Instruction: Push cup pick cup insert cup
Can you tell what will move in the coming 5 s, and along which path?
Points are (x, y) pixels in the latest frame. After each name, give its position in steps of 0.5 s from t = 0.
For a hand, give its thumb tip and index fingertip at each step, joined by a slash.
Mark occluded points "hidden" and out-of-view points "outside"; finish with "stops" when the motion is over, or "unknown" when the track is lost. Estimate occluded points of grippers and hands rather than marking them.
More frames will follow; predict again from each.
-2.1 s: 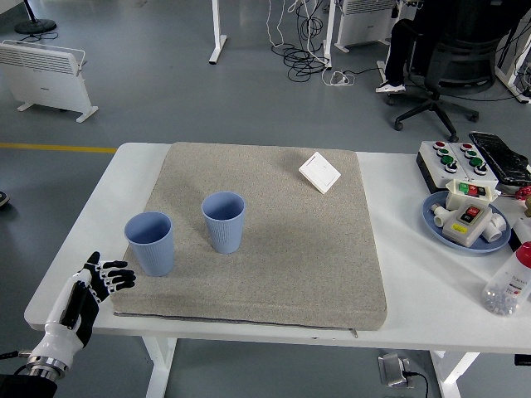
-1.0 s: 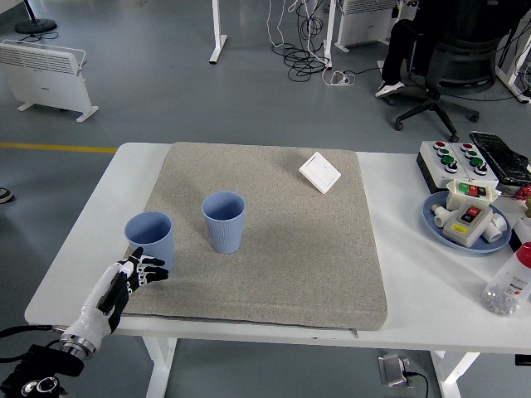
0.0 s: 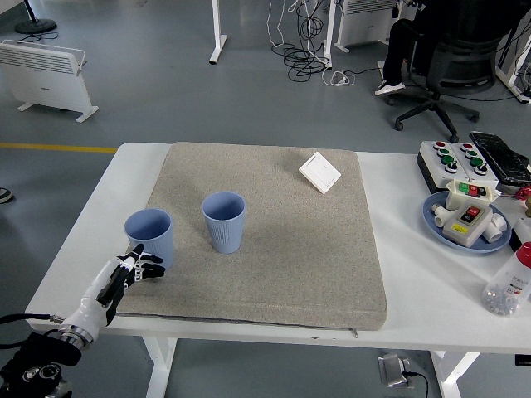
blue ribbed cup: (150, 240) (152, 235) (153, 229) (157, 222) (158, 215) (160, 210) (163, 205) (161, 200) stops
black and white robot hand: (141, 245)/(162, 260) (142, 238)/(161, 253) (140, 230)/(160, 245) (146, 219)/(166, 234) (148, 210)/(168, 225) (154, 208)/(173, 223) (162, 202)/(180, 217) (155, 196)/(173, 209) (156, 200)/(173, 214) (135, 197)/(155, 211) (192, 164)/(195, 158)

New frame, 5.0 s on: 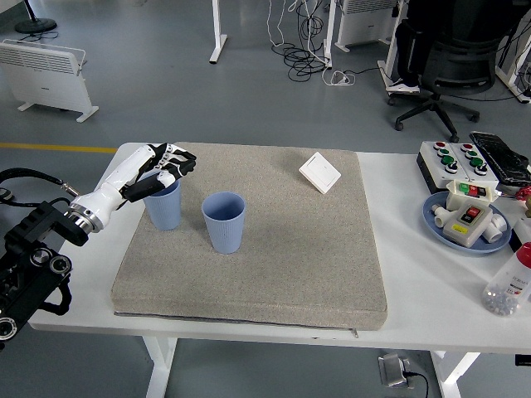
blue ribbed cup: (224, 222) (224, 222) (224, 222) (222, 222) (220, 223) (219, 224) (218, 225) (220, 224) (215, 210) (185, 163) (161, 152)
black and white robot hand: (192, 164)/(195, 158) (240, 206)/(237, 168) (249, 240)/(251, 191) (235, 233)/(241, 198) (230, 233)/(238, 200) (228, 235)/(237, 202) (226, 237)/(237, 204) (227, 236)/(239, 203) (224, 221)/(235, 188) (194, 175)/(205, 139) (172, 164)/(181, 126)

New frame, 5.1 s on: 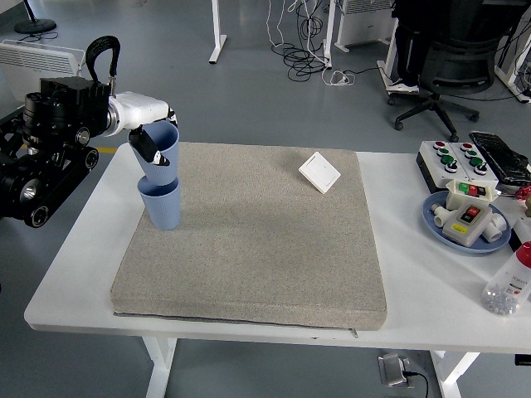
blue ribbed cup: (157, 152) (156, 159) (155, 163) (153, 164) (156, 176) (160, 193) stops
black and white robot hand: (168, 163)/(177, 125) (168, 170)/(176, 133) (166, 173)/(175, 136) (165, 175)/(173, 138) (164, 176)/(172, 138) (164, 175)/(172, 130) (174, 147)/(165, 99) (93, 67)/(83, 61) (43, 88)/(61, 95) (37, 137)/(64, 140) (38, 187)/(67, 184)

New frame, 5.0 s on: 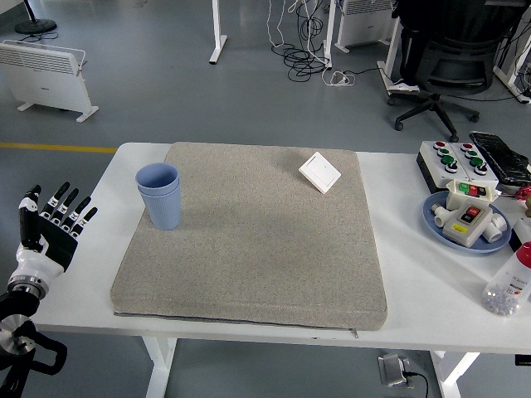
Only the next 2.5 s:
black and white robot hand: (38, 187)/(67, 184) (44, 207)/(73, 202) (44, 210)/(73, 205) (46, 210)/(74, 205) stops

